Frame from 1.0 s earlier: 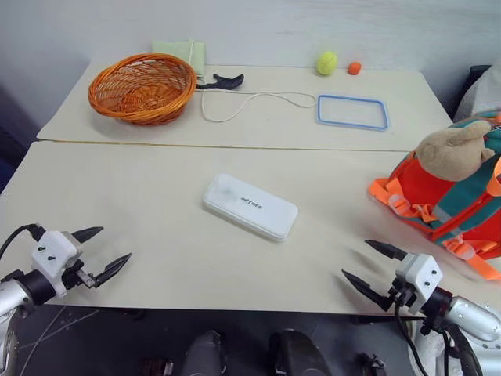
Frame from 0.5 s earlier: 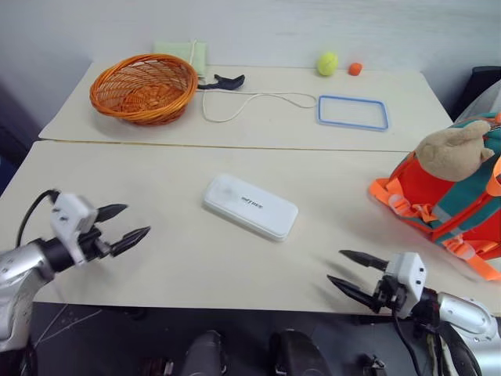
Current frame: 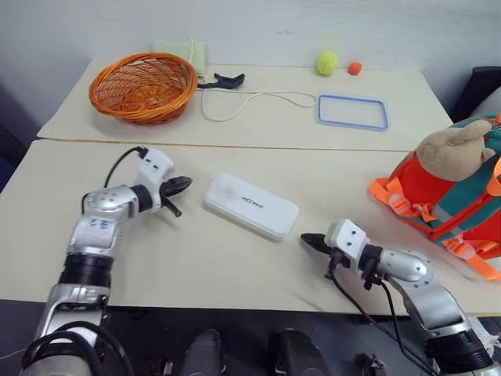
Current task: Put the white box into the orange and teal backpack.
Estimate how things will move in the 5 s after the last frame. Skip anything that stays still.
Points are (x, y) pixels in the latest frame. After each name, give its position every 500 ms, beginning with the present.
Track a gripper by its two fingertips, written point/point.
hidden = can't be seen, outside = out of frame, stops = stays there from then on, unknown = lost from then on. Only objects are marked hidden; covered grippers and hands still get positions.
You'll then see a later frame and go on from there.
white box: (250, 206) (254, 207) (267, 221) (267, 221) (268, 219) (269, 217) (271, 218) (241, 174) (235, 193) (213, 168) (174, 140)
orange and teal backpack: (456, 191) (456, 191) (456, 191) (456, 191) (458, 192) (460, 194) (462, 195) (461, 194) (456, 190) (435, 180) (330, 166)
beige plush zipper charm: (452, 152) (452, 152) (452, 152) (452, 152) (457, 154) (459, 155) (461, 156) (457, 155) (449, 150) (407, 139) (255, 150)
left gripper: (193, 181)/(190, 179) (211, 190)/(210, 187) (217, 226)/(215, 222) (193, 239)/(186, 233) (217, 223)/(209, 224) (241, 217)/(233, 220) (260, 215)/(252, 219) (226, 185)/(221, 191) (222, 205)/(215, 205) (205, 182)/(197, 181) (172, 154)/(167, 157)
right gripper: (301, 237)/(301, 234) (295, 229)/(297, 226) (314, 225)/(315, 222) (326, 230)/(328, 227) (323, 228)/(325, 225) (319, 226)/(320, 223) (317, 233)/(318, 230) (387, 249)/(408, 232) (450, 239)/(479, 229) (378, 196)/(401, 190) (255, 225)/(265, 216)

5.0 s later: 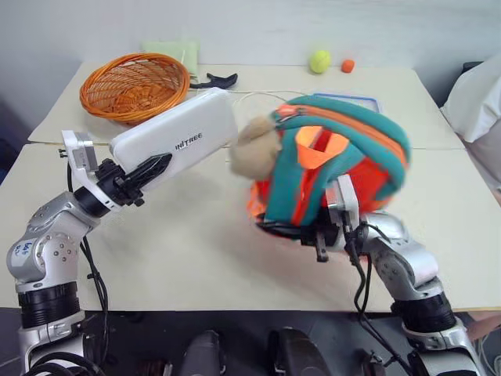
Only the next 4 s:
white box: (174, 140) (139, 111) (197, 157) (260, 159) hidden hidden hidden hidden hidden
orange and teal backpack: (330, 166) (301, 166) (299, 164) (303, 165) (305, 167) (305, 162) (305, 158) (302, 158) (300, 158)
beige plush zipper charm: (255, 150) (249, 171) (248, 168) (248, 167) (253, 170) (251, 159) (259, 146) (231, 168) (213, 186)
left gripper: (172, 154)/(167, 157) (136, 139)/(131, 142) (189, 176)/(184, 171) (250, 177)/(248, 159) (268, 171)/(264, 152) (214, 191)/(209, 155) (262, 164)/(243, 134) (235, 180)/(222, 160) (217, 195)/(207, 181)
right gripper: (255, 225)/(265, 216) (271, 225)/(278, 218) (273, 219)/(278, 213) (272, 222)/(278, 214) (271, 225)/(276, 218) (269, 214)/(274, 208) (269, 211)/(275, 204) stops

